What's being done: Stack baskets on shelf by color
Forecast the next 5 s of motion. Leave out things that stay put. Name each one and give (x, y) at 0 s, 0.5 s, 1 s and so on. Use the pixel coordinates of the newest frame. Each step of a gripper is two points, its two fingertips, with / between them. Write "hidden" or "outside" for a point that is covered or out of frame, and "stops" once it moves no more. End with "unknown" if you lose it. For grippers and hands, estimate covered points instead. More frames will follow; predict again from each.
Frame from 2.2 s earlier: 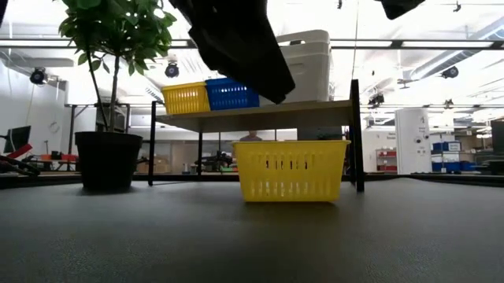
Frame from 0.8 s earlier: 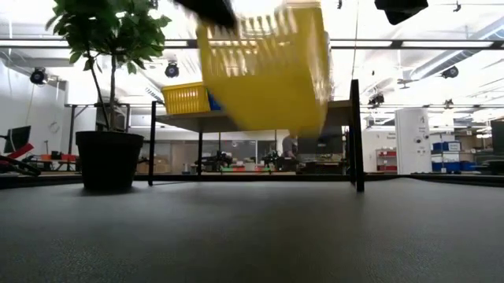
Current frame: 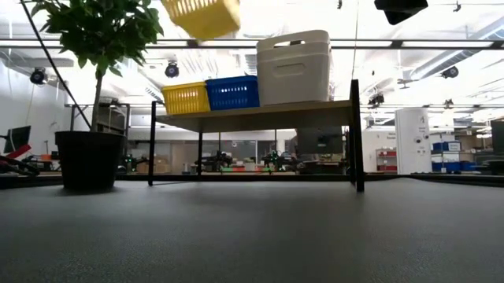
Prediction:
yellow slotted basket: (202, 9) (195, 29) (195, 44) (194, 70) (195, 77) (192, 76) (191, 82) (189, 86) stops
left gripper: outside (180, 14)/(177, 17) (180, 31)/(178, 34) (181, 57)/(179, 59) (180, 64)/(178, 66) (177, 62)/(175, 64) (177, 63)/(177, 64) (178, 45)/(185, 42) outside outside (63, 54)/(70, 55)

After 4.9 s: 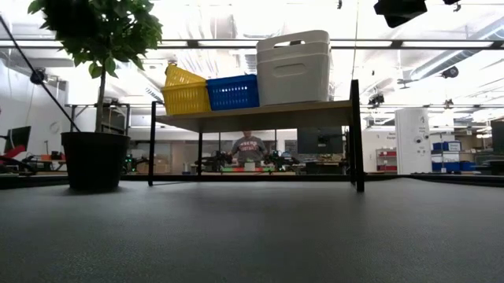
plant in black pot: (96, 94) (96, 94) (97, 94) (103, 94) (108, 94) stops
left gripper: (61, 36)/(69, 38) (68, 124)/(74, 124) (61, 138)/(79, 139) (57, 148)/(69, 148) (53, 158)/(59, 157) (65, 127)/(69, 125) outside outside outside outside outside
right gripper: (390, 27)/(394, 26) (390, 27)/(394, 26) (390, 27)/(394, 26) (390, 27)/(394, 27) (391, 28)/(395, 27) (396, 38)/(401, 37) outside (209, 8)/(213, 9) (198, 37)/(202, 38) (188, 53)/(191, 54) (183, 51)/(187, 52)

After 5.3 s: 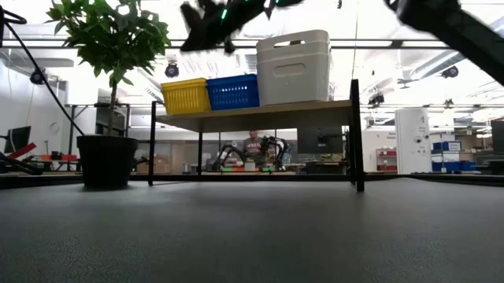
blue slotted basket: hidden hidden hidden hidden hidden hidden (455, 82) hidden (213, 1) (221, 17) (232, 37)

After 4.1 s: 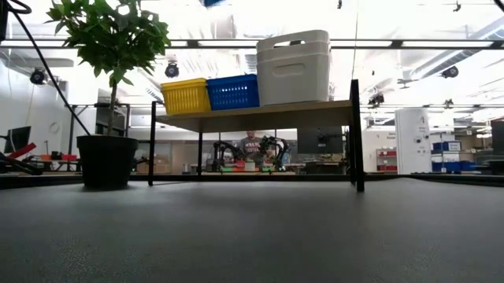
blue slotted basket: (213, 1) (224, 21) (235, 41) (243, 59) (238, 64) (237, 65) (235, 77) (234, 80) (234, 80) (236, 86) (237, 90)
right gripper: outside outside outside (246, 49)/(250, 51) (243, 48)/(246, 50) (221, 32)/(225, 34) (210, 37)/(213, 39) (212, 44)/(216, 47) (215, 58)/(219, 59) (215, 62)/(218, 63) outside

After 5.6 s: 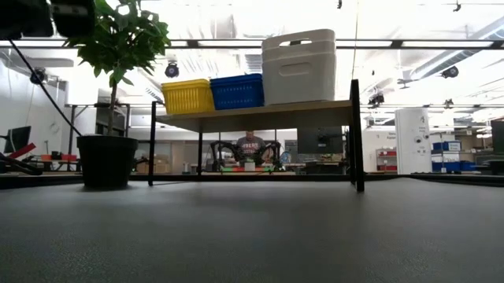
left gripper: (88, 22)/(92, 25) (85, 48)/(88, 52) (103, 37)/(106, 41) (113, 58)/(114, 62) (114, 64)/(115, 68) (115, 69)/(116, 73) (116, 72)/(116, 76) stops
right gripper: outside (373, 19)/(373, 23) (392, 28)/(393, 31) (399, 53)/(400, 56) (400, 55)/(401, 59) stops

